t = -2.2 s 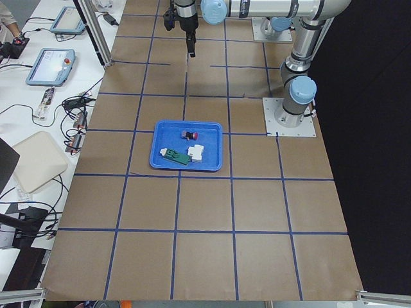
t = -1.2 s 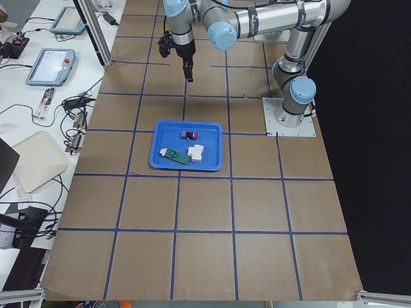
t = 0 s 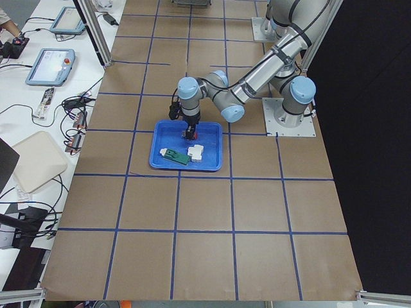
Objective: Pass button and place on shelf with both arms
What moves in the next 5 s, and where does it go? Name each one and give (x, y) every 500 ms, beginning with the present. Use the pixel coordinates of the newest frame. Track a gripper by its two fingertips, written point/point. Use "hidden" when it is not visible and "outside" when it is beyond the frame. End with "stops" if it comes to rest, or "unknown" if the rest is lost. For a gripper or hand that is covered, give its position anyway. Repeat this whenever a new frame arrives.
red-capped black push button: (189, 135) (189, 135) (189, 135) (186, 131) (184, 120) (183, 97) (187, 67) (194, 36) (198, 24) (201, 16) hidden
robot's left gripper: (193, 140)/(197, 125) (194, 142)/(197, 128) (195, 141)/(197, 131) (192, 139)/(194, 133) (182, 128)/(187, 123) (180, 105)/(187, 103) (182, 67)/(189, 66) (190, 38)/(198, 39) (195, 22)/(202, 24) (195, 18)/(202, 20) (195, 17)/(203, 18)

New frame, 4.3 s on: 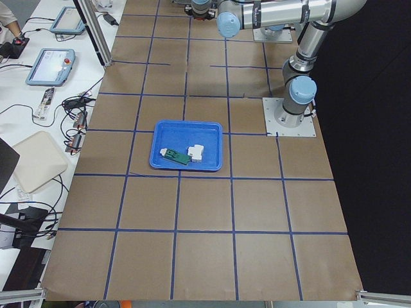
robot's right gripper: outside outside outside outside outside outside/(213, 1) (195, 3)/(212, 4) stops

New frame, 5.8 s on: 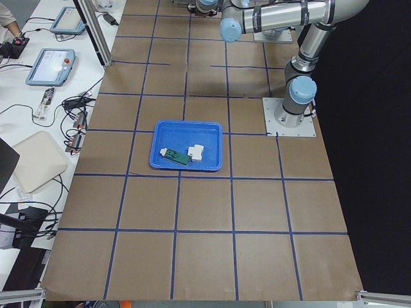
robot's left gripper: (196, 16)/(203, 17) (196, 15)/(204, 16) (191, 13)/(208, 15) (189, 19)/(206, 19) (180, 31)/(196, 27) (172, 43)/(185, 37) (179, 53)/(187, 41) (196, 52)/(195, 38) (202, 53)/(198, 39) (203, 57)/(199, 45) (202, 60)/(198, 49)
robot's right gripper: (196, 6)/(206, 7) (197, 6)/(205, 7) (196, 5)/(204, 6) (193, 4)/(201, 5) outside/(196, 1) outside outside outside outside outside outside

